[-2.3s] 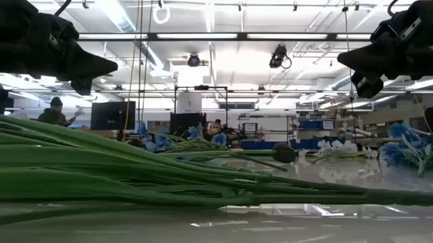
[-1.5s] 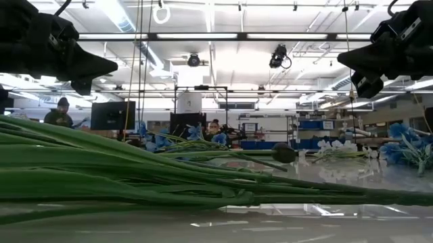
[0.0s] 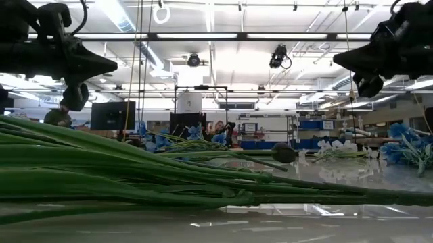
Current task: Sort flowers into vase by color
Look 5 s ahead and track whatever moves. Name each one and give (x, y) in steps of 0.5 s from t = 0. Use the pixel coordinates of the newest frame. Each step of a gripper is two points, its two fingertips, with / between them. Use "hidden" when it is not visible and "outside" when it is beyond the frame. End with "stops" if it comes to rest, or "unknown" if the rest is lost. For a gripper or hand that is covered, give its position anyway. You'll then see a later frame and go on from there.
small white flower bunch: (340, 151) (340, 151) (340, 151) (340, 151) (340, 151) (340, 151) (332, 150) (317, 140) (292, 94) (266, 47) (247, 8)
robot's left gripper: (116, 68)/(116, 65) (120, 76)/(120, 74) (125, 80)/(125, 78) (134, 61)/(135, 59) (125, 63)/(127, 60) (117, 82)/(123, 75) (117, 85)/(124, 79) (117, 85)/(124, 79) (118, 85)/(124, 78) (115, 66)/(117, 58) (122, 8)/outside
robot's right gripper: (333, 58)/(332, 59) (334, 50)/(334, 52) (321, 74)/(321, 76) (300, 93)/(303, 95) (316, 138)/(324, 138) (329, 163)/(339, 162) (330, 163)/(331, 162) (328, 160)/(328, 160) (309, 153)/(309, 153) (245, 57)/(245, 58) outside

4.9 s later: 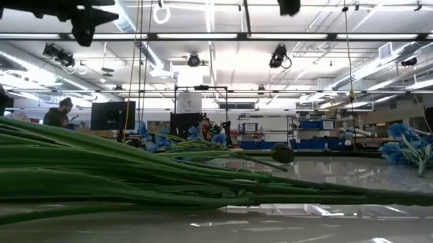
robot's left gripper: (119, 14)/(115, 2) (133, 3)/outside stops

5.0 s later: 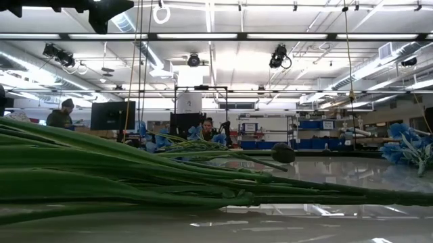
white flower bunch with long green leaves: (125, 174) (125, 174) (125, 174) (125, 174) (125, 174) (125, 174) (125, 175) (123, 177) (106, 119) (115, 35) (173, 68)
robot's right gripper: outside outside (247, 20)/(249, 24) (219, 82)/(220, 84) (225, 118)/(228, 126) (229, 64)/(224, 90) (304, 136)/(256, 156) (326, 232)/(257, 214) (262, 175)/(260, 175) outside (257, 67)/(257, 67)

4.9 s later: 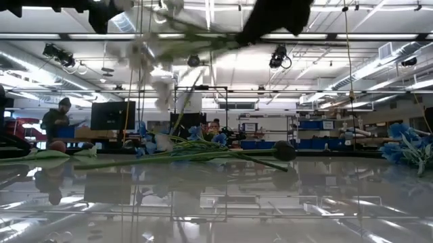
white flower bunch with long green leaves: (175, 51) (167, 137) (152, 159) (149, 161) (178, 101) (315, 8) (347, 10) (372, 7) (347, 10) hidden hidden
robot's right gripper: (249, 46)/(249, 46) (316, 170)/(315, 170) (306, 168)/(292, 172) (272, 217)/(261, 205) (226, 71)/(226, 74) outside outside/(326, 0) (365, 1)/(364, 2) outside outside outside

